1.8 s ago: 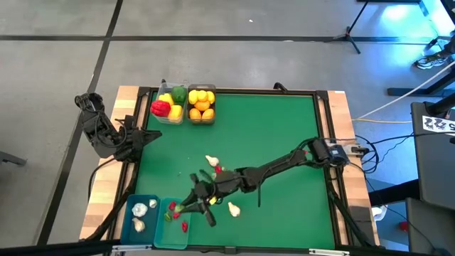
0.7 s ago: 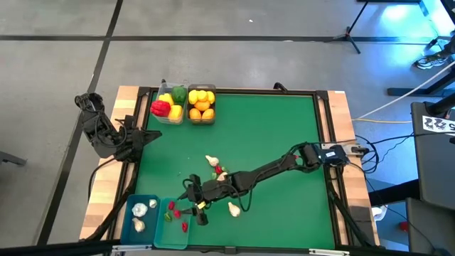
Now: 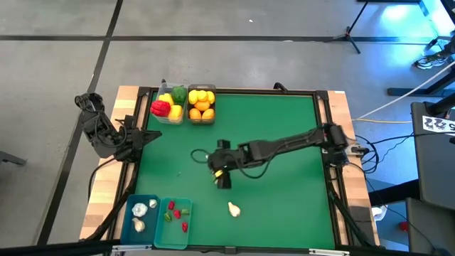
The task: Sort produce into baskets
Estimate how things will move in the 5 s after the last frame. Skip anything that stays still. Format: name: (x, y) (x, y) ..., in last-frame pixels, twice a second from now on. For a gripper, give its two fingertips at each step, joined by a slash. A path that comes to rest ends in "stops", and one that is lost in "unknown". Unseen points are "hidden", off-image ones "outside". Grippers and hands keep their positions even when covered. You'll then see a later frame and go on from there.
small green chili pepper: hidden hidden hidden (224, 169) (224, 169) (223, 167) (196, 188) (184, 204) (184, 217) (184, 220) (185, 220)
small red chili pepper: (185, 227) (185, 227) (185, 227) (185, 227) (185, 227) (185, 227) (185, 227) (185, 227) (185, 227) (184, 233) (183, 239)
robot's right gripper: (210, 174)/(210, 163) (218, 168)/(223, 160) (221, 173)/(226, 164) (224, 171)/(229, 163) (224, 168)/(227, 164) (223, 167)/(224, 166) (197, 187)/(197, 184) (173, 211)/(173, 208) (179, 217)/(178, 211) (177, 201)/(177, 188) (195, 183)/(196, 173)

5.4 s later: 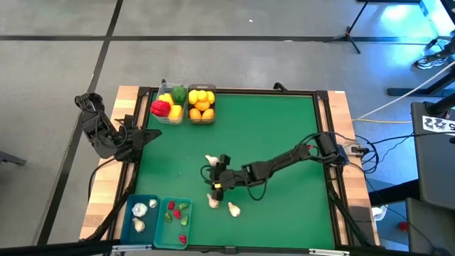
robot's right gripper: (204, 180)/(206, 170) (208, 184)/(211, 173) (211, 182)/(214, 172) (212, 179)/(214, 173) (195, 186)/(196, 180) (214, 178)/(216, 172) (224, 183)/(226, 177) (220, 183)/(226, 169) (220, 186)/(225, 174) (221, 182)/(225, 175) (218, 184)/(219, 181)

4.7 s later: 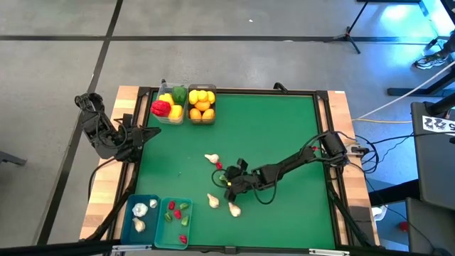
small green chili pepper: (223, 178) (209, 187) (184, 197) (181, 210) stops
robot's right gripper: (221, 182)/(223, 176) (209, 189)/(209, 186) (182, 199)/(181, 195) (181, 214)/(180, 210) (182, 210)/(182, 199) (194, 176)/(196, 164) (219, 166)/(224, 156) (218, 166)/(223, 158) (214, 165)/(220, 157) (216, 166)/(222, 159) (218, 164)/(221, 161)

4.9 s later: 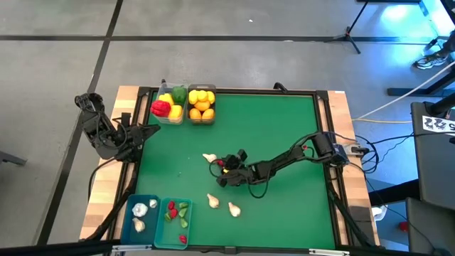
small red chili pepper: (220, 163) (209, 172) (191, 193) (176, 212) (176, 220) (174, 230) stops
robot's right gripper: (218, 165)/(222, 160) (208, 172)/(209, 170) (182, 195)/(183, 191) (175, 214)/(174, 210) (177, 215)/(176, 203) (185, 165)/(186, 151) (208, 159)/(209, 147) (209, 161)/(212, 149) (207, 162)/(212, 148) (207, 162)/(212, 150) (208, 159)/(212, 153)

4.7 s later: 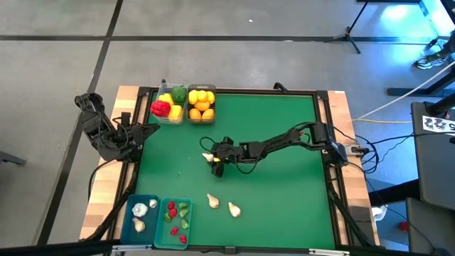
white garlic bulb: (209, 157) (197, 155) (186, 152) (178, 151) (176, 151) (174, 151) (174, 149) (175, 145) stops
robot's left gripper: (158, 125)/(160, 126) (158, 125)/(160, 126) (158, 125)/(160, 126) (160, 130)/(162, 131) (163, 135)/(162, 139) (172, 147)/(171, 153) (177, 147)/(177, 153) (178, 140)/(179, 144) (177, 138)/(178, 141) (176, 135)/(177, 137) (176, 136)/(176, 137)
robot's right gripper: (207, 161)/(212, 151) (208, 159)/(210, 154) (191, 157)/(193, 151) (175, 167)/(176, 160) (173, 157)/(176, 150) (172, 155)/(174, 147) (172, 155)/(174, 147) (173, 154)/(176, 146) (175, 145)/(179, 138) stops

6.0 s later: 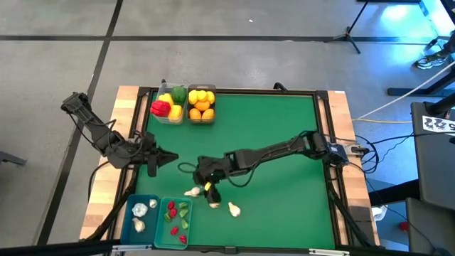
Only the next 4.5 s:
white garlic bulb: (193, 192) (193, 192) (193, 193) (192, 191) (190, 180) (192, 149) (192, 121) (188, 118) stops
robot's left gripper: (178, 156)/(178, 157) (178, 151)/(179, 152) (179, 151)/(179, 152) (179, 151)/(179, 152) (179, 151)/(179, 152) (177, 140)/(178, 144) (172, 125)/(174, 128) (179, 120)/(182, 122) (187, 116)/(189, 118) (184, 114)/(185, 114)
robot's right gripper: (196, 193)/(193, 178) (192, 197)/(190, 181) (195, 197)/(194, 182) (193, 194)/(192, 184) (192, 186)/(191, 179) (194, 155)/(194, 148) (190, 122)/(193, 115) stops

